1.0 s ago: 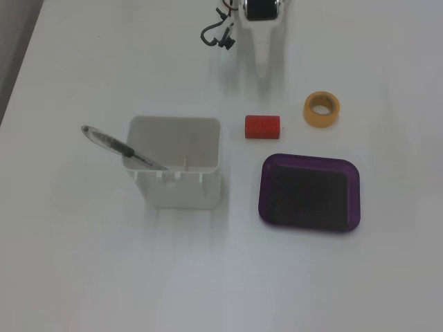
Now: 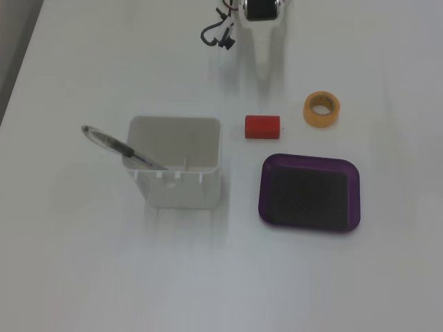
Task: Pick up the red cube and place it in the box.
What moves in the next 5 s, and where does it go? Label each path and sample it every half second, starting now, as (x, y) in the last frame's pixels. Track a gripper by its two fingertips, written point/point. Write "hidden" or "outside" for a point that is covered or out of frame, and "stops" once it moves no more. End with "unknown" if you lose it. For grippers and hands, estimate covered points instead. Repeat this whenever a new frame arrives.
red block: (262, 127) (262, 127) (262, 127) (262, 127) (262, 127) (262, 127) (267, 125) (290, 113) (312, 102) (323, 110) (316, 147)
gripper: (260, 78)/(260, 79) (260, 78)/(260, 79) (260, 78)/(260, 79) (261, 72)/(261, 72) (263, 66)/(263, 67) (282, 81)/(284, 92) (267, 104)/(267, 121) (261, 117)/(261, 135) (265, 117)/(265, 121) (347, 93)/(350, 96) (316, 158)/(316, 162)

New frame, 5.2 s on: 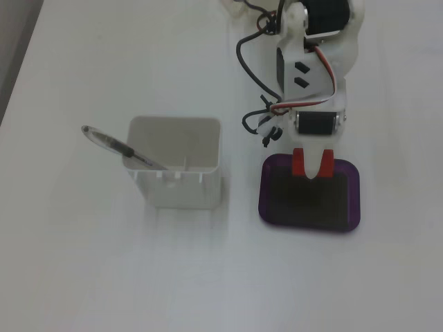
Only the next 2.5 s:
red block: (313, 163) (308, 165) (304, 170) stops
gripper: (315, 161)/(314, 166) (308, 165)/(308, 169) (304, 166)/(304, 170) (297, 162)/(295, 181) (325, 92)/(327, 107) (290, 11)/(287, 19)

